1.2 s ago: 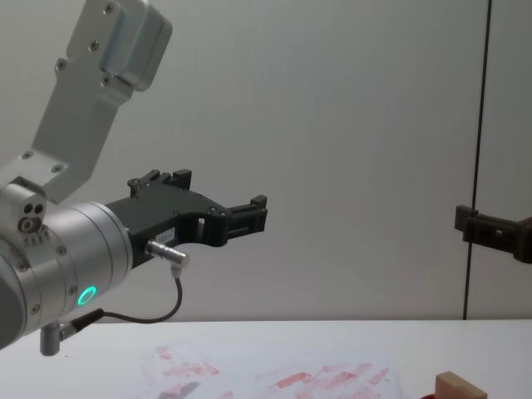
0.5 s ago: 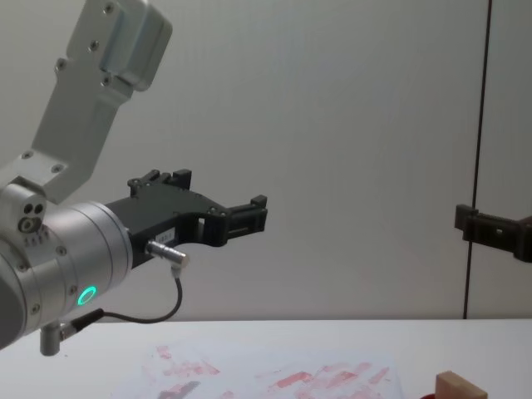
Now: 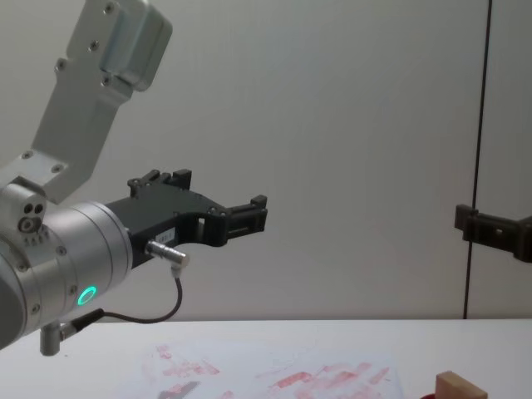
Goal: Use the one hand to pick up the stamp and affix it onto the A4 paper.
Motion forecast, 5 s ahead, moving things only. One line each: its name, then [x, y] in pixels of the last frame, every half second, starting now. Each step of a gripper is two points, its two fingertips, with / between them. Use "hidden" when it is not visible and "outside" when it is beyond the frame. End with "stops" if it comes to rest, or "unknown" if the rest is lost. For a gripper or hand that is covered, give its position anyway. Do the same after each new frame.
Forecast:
wooden stamp: [460, 397] [460, 397] [460, 397] [460, 397] [460, 397] [460, 397] [460, 397] [458, 395] [456, 392] [453, 390] [384, 316]
robot's right gripper: [452, 220]/[526, 207] [470, 253]/outside [455, 332]/[519, 311] [422, 389]/[479, 363] outside/[470, 391] outside/[468, 394] outside/[464, 382] outside/[460, 380] [421, 397]/[448, 384] [426, 386]/[439, 379] [363, 304]/[376, 298]

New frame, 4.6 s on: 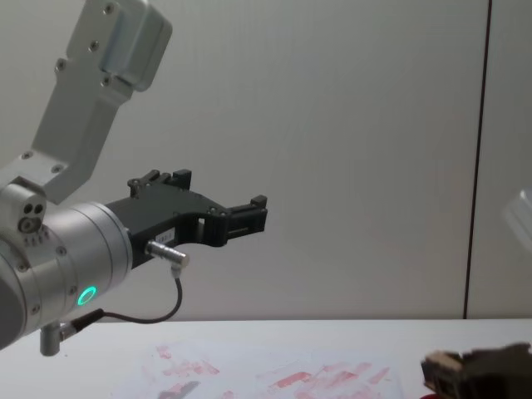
wooden stamp: [447, 380] [368, 300] [280, 325] [268, 358] [256, 392] [267, 318] [347, 273] [398, 302] [428, 342] [439, 372] [442, 388]
robot's right gripper: [421, 374]/[434, 367] [343, 294]/[356, 289] [258, 320]/[271, 315] [236, 396]/[249, 388] outside/[247, 397] [242, 316]/[255, 310] [328, 255]/[341, 252] [379, 293]/[392, 289] [407, 339]/[420, 334] [414, 367]/[427, 361] [417, 384]/[430, 377]

